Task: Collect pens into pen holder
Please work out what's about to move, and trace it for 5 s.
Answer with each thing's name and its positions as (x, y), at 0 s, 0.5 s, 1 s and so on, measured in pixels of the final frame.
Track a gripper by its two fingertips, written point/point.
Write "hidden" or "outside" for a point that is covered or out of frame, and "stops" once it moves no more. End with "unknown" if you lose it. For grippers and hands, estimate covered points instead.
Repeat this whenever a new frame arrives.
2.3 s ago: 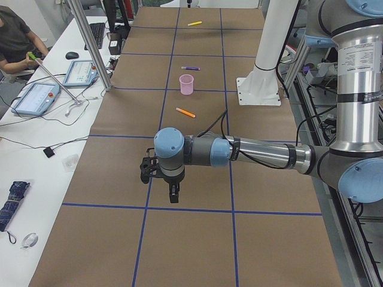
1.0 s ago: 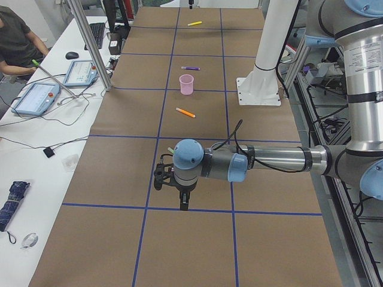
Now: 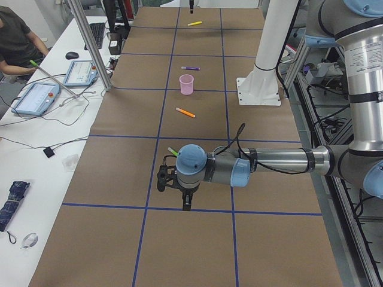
yellow pen: (194, 23) (194, 23) (194, 23) (194, 23) (193, 23) (191, 23) (189, 23) (185, 26) (177, 34) (170, 41) (173, 51)
robot's left gripper: (186, 205)/(188, 183) (186, 205)/(188, 183) (185, 205)/(188, 183) (185, 203)/(187, 182) (184, 203)/(187, 181) (185, 203)/(187, 181) (184, 202)/(187, 180) (181, 199)/(185, 177) (179, 194)/(184, 173) stops
robot's right gripper: (192, 15)/(192, 10) (195, 20)/(193, 15) (196, 25)/(194, 20) (197, 26)/(195, 21) (197, 26)/(195, 22) (197, 26)/(196, 23) (195, 25)/(194, 24) (184, 22)/(183, 22) (174, 33)/(174, 32) (170, 46)/(170, 45) (174, 59)/(174, 59)

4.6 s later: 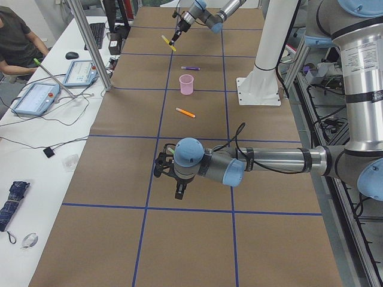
yellow pen: (169, 43) (174, 53) (179, 63) (183, 72) (185, 80) stops
green pen: (178, 155) hidden hidden hidden (178, 155) (178, 155) (178, 155) (178, 155) (178, 155) (178, 152) (177, 142)
robot's left gripper: (180, 193)/(186, 173) (181, 192)/(187, 172) (177, 186)/(183, 167) (170, 169)/(176, 151) (169, 152)/(178, 139) (173, 152)/(184, 142) (173, 156)/(184, 146) (172, 155)/(182, 147) (172, 158)/(182, 150) (173, 158)/(180, 153) (175, 155)/(177, 153)
robot's right gripper: (170, 49)/(170, 49) (176, 62)/(176, 61) (182, 70)/(182, 69) (183, 71)/(183, 69) (183, 61)/(182, 58) (176, 40)/(177, 37) (180, 31)/(180, 27) (183, 28)/(182, 24) stops

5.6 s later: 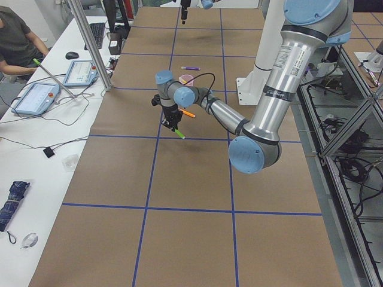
green pen: (176, 131) (181, 103) (185, 78) (186, 80) (186, 81) (187, 82) hidden hidden hidden hidden hidden
robot's left gripper: (174, 135)/(176, 133) (180, 98)/(182, 97) (182, 75)/(183, 74) (182, 69)/(184, 68) (179, 70)/(183, 68) (172, 84)/(178, 80) (170, 111)/(175, 105) (169, 130)/(174, 121) (170, 132)/(176, 122) (171, 129)/(177, 119) (171, 129)/(177, 119)
robot's right gripper: (184, 25)/(183, 21) (183, 25)/(182, 20) (183, 25)/(181, 20) (182, 25)/(181, 20) (181, 25)/(180, 20) (177, 35)/(178, 31) (179, 53)/(181, 49) (188, 64)/(189, 57) (189, 67)/(190, 60) (189, 68)/(189, 62) (188, 72)/(189, 66)

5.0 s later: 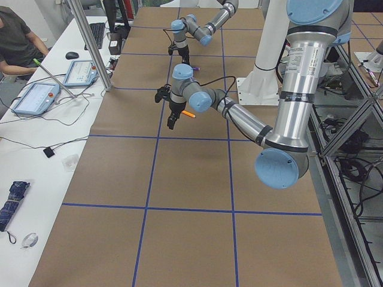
purple pen: (190, 68) (190, 68) (187, 64) (183, 59) (181, 59) (181, 65) hidden hidden hidden hidden hidden
robot's left gripper: (171, 129)/(177, 119) (171, 129)/(177, 119) (171, 129)/(177, 119) (171, 128)/(177, 118) (171, 129)/(177, 119) (171, 129)/(177, 119) (171, 130)/(177, 120) (168, 123)/(174, 113) (172, 109)/(178, 101) (180, 105)/(187, 96) (178, 109)/(185, 102)
robot's right gripper: (188, 72)/(189, 66) (189, 71)/(189, 69) (186, 66)/(186, 65) (180, 58)/(181, 58) (179, 60)/(180, 59) (179, 66)/(180, 65) (180, 70)/(181, 68) (182, 62)/(184, 57) (179, 50)/(180, 43) (178, 36)/(179, 30) (179, 26)/(179, 21)

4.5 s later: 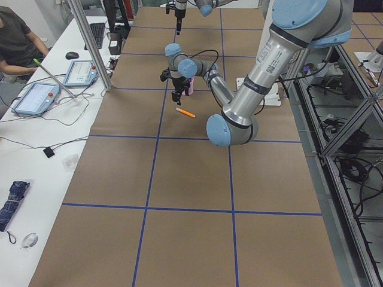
robot's left gripper: (179, 105)/(187, 96) (178, 109)/(185, 102) (180, 113)/(186, 107) (183, 112)/(185, 110) (182, 112)/(183, 111) (179, 112)/(183, 109) (179, 113)/(184, 108) (180, 114)/(185, 109) stops
robot's right gripper: (178, 37)/(179, 30) (179, 26)/(178, 21) (180, 24)/(179, 19) stops

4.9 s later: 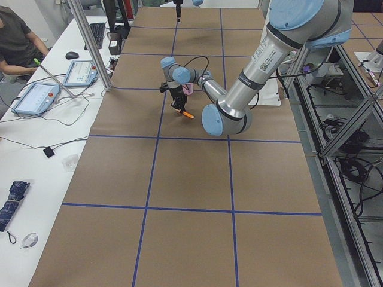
orange pen: (185, 112) (182, 96) (180, 80) (179, 68) (182, 69) (185, 70) (186, 76) (187, 82) stops
robot's left gripper: (183, 113)/(184, 112) (180, 109)/(181, 108) (177, 89)/(178, 87) (176, 63)/(178, 62) (182, 67)/(184, 66) (183, 69)/(185, 68) (181, 72)/(187, 69) (171, 89)/(179, 82) (160, 132)/(167, 120) (155, 170)/(162, 153) (161, 195)/(168, 176)
robot's right gripper: (179, 23)/(179, 18) (179, 23)/(178, 18) (179, 22)/(178, 18) (178, 22)/(177, 17) (178, 21)/(177, 17) (178, 21)/(177, 16) (178, 21)/(177, 16) (177, 19)/(176, 14) (176, 12)/(175, 8) (177, 9)/(177, 5) (180, 9)/(180, 4)

